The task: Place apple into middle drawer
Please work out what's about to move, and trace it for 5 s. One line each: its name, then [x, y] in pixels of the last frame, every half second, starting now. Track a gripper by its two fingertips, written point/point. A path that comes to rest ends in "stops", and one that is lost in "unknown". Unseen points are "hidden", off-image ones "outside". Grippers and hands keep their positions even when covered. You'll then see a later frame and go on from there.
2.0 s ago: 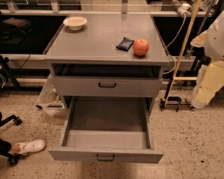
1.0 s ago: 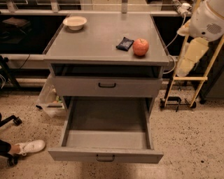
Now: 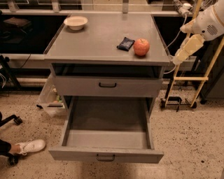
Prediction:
red apple: [141, 47] [141, 47] [141, 47] [141, 47] [139, 47] [137, 47] [134, 48] [137, 48] [147, 47] [161, 33] [159, 38]
robot gripper: [175, 63]/[180, 29] [162, 61]/[168, 31] [148, 58]/[157, 31] [140, 56]/[151, 31] [135, 57]/[145, 34] [130, 57]/[138, 39] [127, 55]/[134, 41] [131, 55]/[138, 41] [141, 55]/[147, 39] [151, 42]/[160, 22] [148, 49]/[158, 26]

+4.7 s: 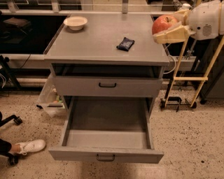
red apple: [165, 28] [155, 43] [145, 58] [142, 66] [129, 90] [122, 114] [119, 126] [115, 131] [103, 131] [93, 129] [93, 125]
robot gripper: [154, 38]/[165, 17] [144, 55]/[154, 31] [134, 71]/[144, 45] [132, 78]/[140, 54] [121, 102]/[126, 78] [115, 126]/[120, 104] [112, 137]/[118, 116] [109, 142]/[114, 121] [97, 141]/[103, 122] [87, 138]/[93, 121] [86, 134]/[93, 117]

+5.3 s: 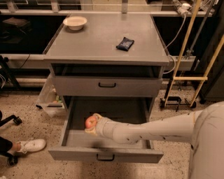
red apple: [92, 123] [101, 113] [106, 113] [110, 118] [112, 123] [111, 123] [111, 123] [119, 128] [126, 134] [132, 139] [133, 141]
robot gripper: [85, 130]/[93, 115] [94, 119]/[105, 106] [100, 118]/[111, 106] [104, 124]/[114, 111] [106, 129]/[115, 116] [106, 129]/[115, 116] [106, 129]/[115, 116] [107, 132]/[117, 115] [107, 134]/[120, 113] [112, 136]/[125, 113] [123, 138]/[138, 116]

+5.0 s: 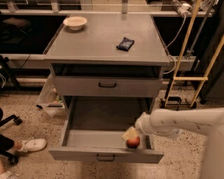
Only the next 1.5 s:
robot gripper: [123, 138]/[138, 116] [129, 149]/[155, 121] [131, 152]/[158, 123] [133, 151]/[160, 122]

